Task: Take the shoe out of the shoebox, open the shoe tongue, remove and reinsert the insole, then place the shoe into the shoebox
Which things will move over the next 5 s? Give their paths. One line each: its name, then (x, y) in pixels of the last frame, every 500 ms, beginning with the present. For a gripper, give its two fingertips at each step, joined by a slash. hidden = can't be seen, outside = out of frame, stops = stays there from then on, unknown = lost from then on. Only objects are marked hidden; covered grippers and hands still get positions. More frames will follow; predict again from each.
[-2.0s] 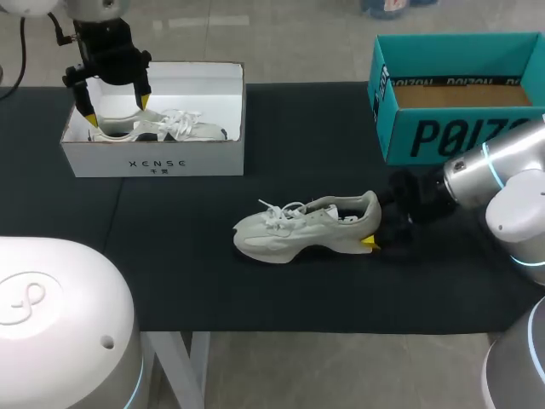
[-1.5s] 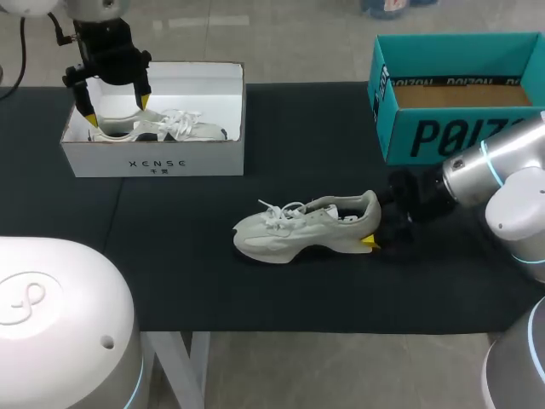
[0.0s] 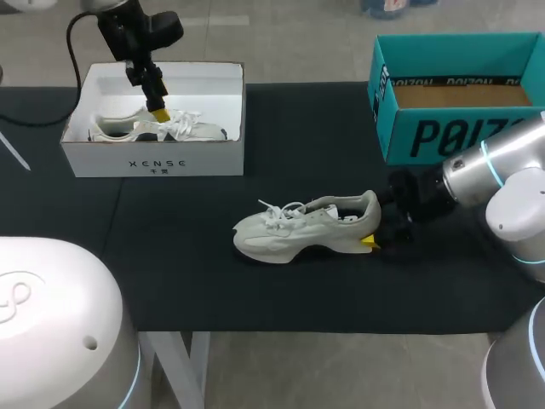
robot's left gripper: (163, 98)/(165, 121) (197, 124)/(222, 140) (236, 149)/(274, 159) (270, 162)/(307, 175) (284, 163)/(320, 177) (290, 179)/(333, 185) (300, 195)/(342, 205) (296, 201)/(332, 211) (306, 199)/(313, 200) (278, 195)/(279, 195) (249, 219)/(250, 219)

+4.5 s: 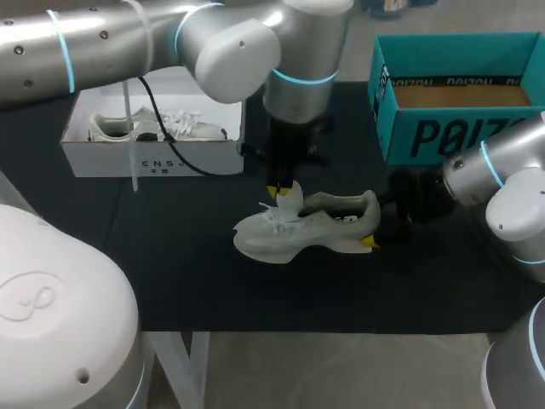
robot's left gripper: (278, 195)/(279, 195) (249, 219)/(250, 219) (241, 223)/(258, 225) (251, 181)/(293, 191) (286, 181)/(314, 198) (315, 203)/(318, 208) (314, 204)/(314, 204) (328, 205)/(328, 205) (343, 207)/(343, 207) (341, 226)/(341, 226) (331, 239)/(331, 239)

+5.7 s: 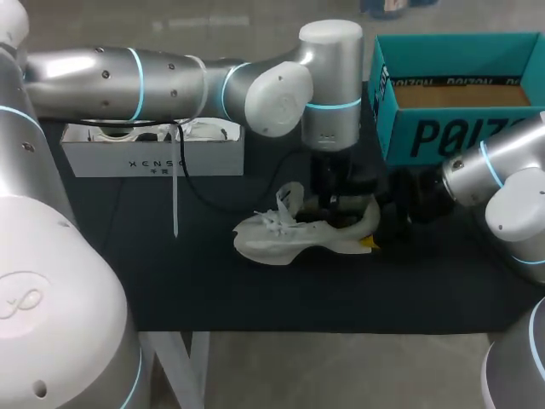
robot's left gripper: (331, 239)/(331, 239) (330, 240)/(329, 241) (324, 234)/(323, 245) (322, 232)/(323, 242) (319, 233)/(319, 235) (318, 234)/(318, 234) (313, 221)/(313, 221) (313, 215)/(313, 215) (321, 213)/(321, 226) (326, 221)/(326, 241) (323, 224)/(323, 242)

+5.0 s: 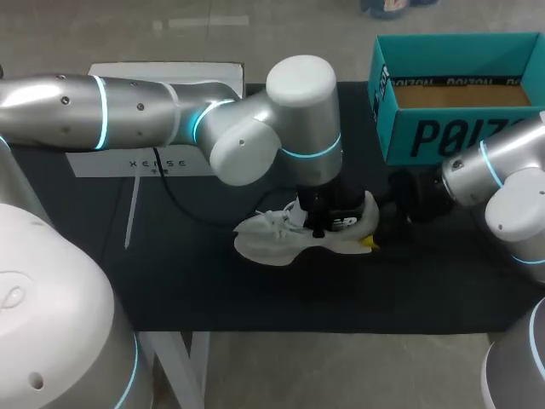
blue-bottomed insole: (308, 233) (309, 234) (308, 232) (309, 228) (308, 226) (308, 225) (307, 222) (308, 217) (311, 206) (321, 197) (326, 185)
robot's left gripper: (323, 224)/(323, 242) (327, 220)/(327, 246) (326, 220)/(326, 241) (324, 225)/(325, 235) (326, 229)/(326, 230) (325, 223)/(325, 223) (319, 214)/(319, 214) (315, 204)/(315, 204) (314, 193)/(314, 193) (331, 180)/(331, 180) (326, 174)/(326, 174)

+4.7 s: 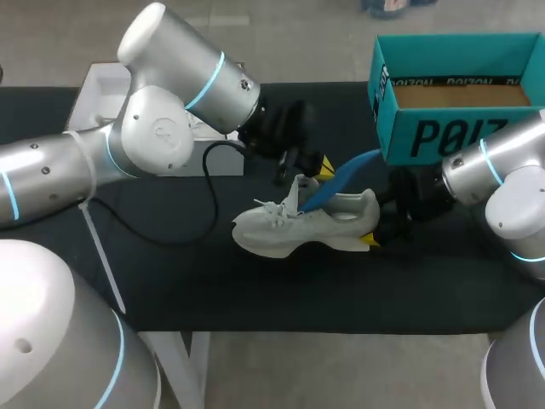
blue-bottomed insole: (324, 193) (327, 180) (331, 160) (333, 142) (327, 144) (315, 148) (303, 153) (295, 153) stops
robot's left gripper: (331, 177)/(331, 177) (327, 173)/(327, 173) (329, 141)/(329, 141) (325, 122)/(325, 122) (313, 117)/(313, 117) (295, 123)/(295, 123) (285, 132)/(285, 132) (274, 135)/(274, 135) stops
robot's right gripper: (362, 242)/(361, 216) (362, 242)/(361, 216) (362, 242)/(361, 216) (362, 242)/(361, 216) (362, 242)/(361, 216) (362, 242)/(361, 215) (365, 237)/(363, 203) (364, 225)/(359, 190) (366, 214)/(360, 179) (363, 207)/(363, 172) (366, 212)/(367, 176)

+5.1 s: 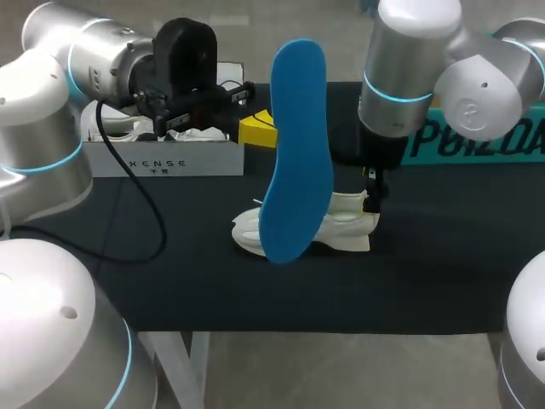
white sneaker: (306, 225) (306, 225) (306, 225) (306, 225) (306, 225) (306, 225) (306, 223) (317, 198) (312, 188) (310, 183) (311, 181)
robot's right gripper: (369, 214)/(369, 178) (370, 202)/(373, 165) (370, 202)/(375, 166) (368, 197)/(378, 162) (338, 190)/(350, 157) (328, 206)/(342, 176) (326, 198)/(329, 188) (338, 184)/(339, 183) (329, 176)/(330, 176) (325, 175)/(327, 175) (325, 179)/(326, 179)

